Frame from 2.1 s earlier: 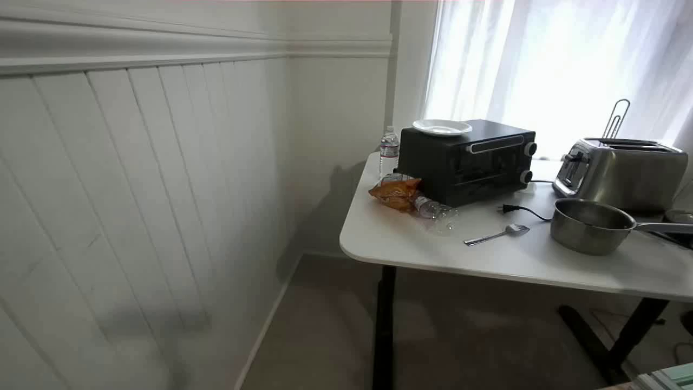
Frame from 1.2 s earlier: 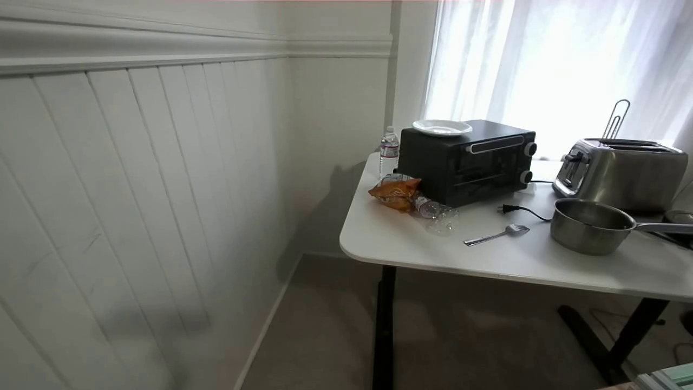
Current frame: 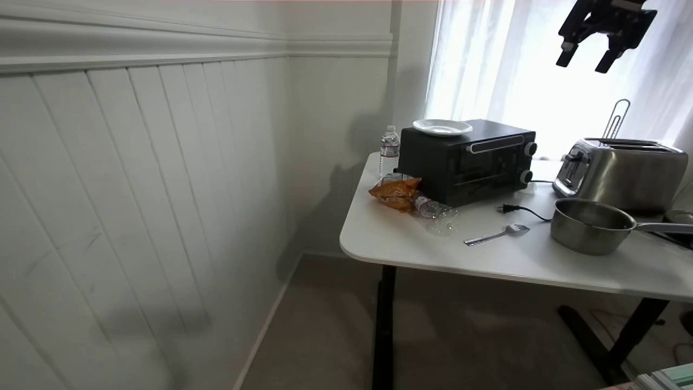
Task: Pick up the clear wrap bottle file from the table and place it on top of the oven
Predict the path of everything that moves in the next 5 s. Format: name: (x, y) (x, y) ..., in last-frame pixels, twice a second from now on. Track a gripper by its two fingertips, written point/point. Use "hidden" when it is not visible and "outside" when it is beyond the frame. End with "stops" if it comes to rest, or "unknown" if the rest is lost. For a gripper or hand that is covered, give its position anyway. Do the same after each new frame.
gripper: (599, 72)/(562, 67) (595, 75)/(559, 69) (572, 95)/(537, 90) (533, 142)/(500, 131) (511, 182)/(478, 169) (500, 202)/(469, 191) (499, 201)/(468, 190) (491, 202)/(461, 191) (480, 207)/(451, 197) (470, 214)/(445, 205) (459, 217)/(446, 212)

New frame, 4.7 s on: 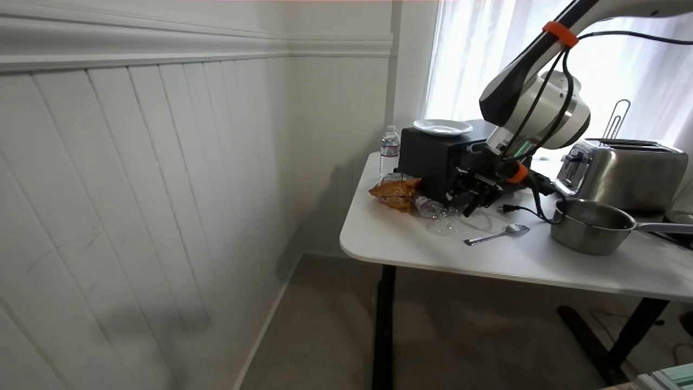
gripper: (464, 216)/(445, 208) (459, 217)/(447, 213) (455, 216)/(446, 212) (458, 212)/(446, 207) (455, 208)/(445, 201) (461, 221)/(450, 212) (459, 224)/(448, 215) (453, 220)/(443, 210) (451, 224)/(444, 216) (444, 221)/(440, 216) (442, 218)/(441, 218)

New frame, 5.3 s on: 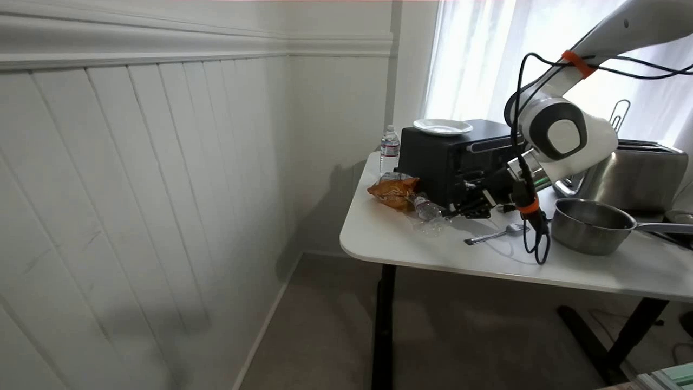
clear crumpled plastic wrap: (430, 215) (435, 204) (441, 194) (443, 132) (463, 96) (490, 97) (506, 110) (504, 115) (504, 111) (497, 103) (489, 106)
gripper: (444, 220)/(443, 219) (454, 220)/(453, 220) (456, 196)/(456, 195) (460, 136)/(459, 135) (482, 102)/(481, 101) (504, 99)/(503, 99) (516, 114)/(515, 113) (512, 118)/(511, 117) (513, 113)/(512, 112) (506, 102)/(505, 101) (495, 107)/(494, 106)

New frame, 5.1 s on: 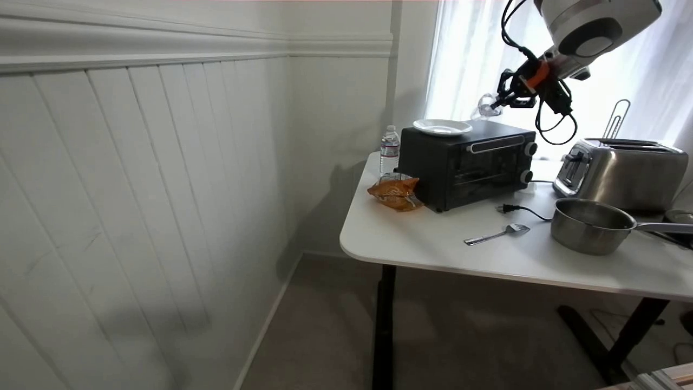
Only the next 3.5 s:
gripper: (493, 108)/(493, 107) (491, 113)/(488, 109) (493, 115)/(487, 109) (498, 117)/(484, 102) (506, 113)/(487, 92) (533, 124)/(507, 107) (569, 112)/(539, 101) (590, 89)/(558, 80)

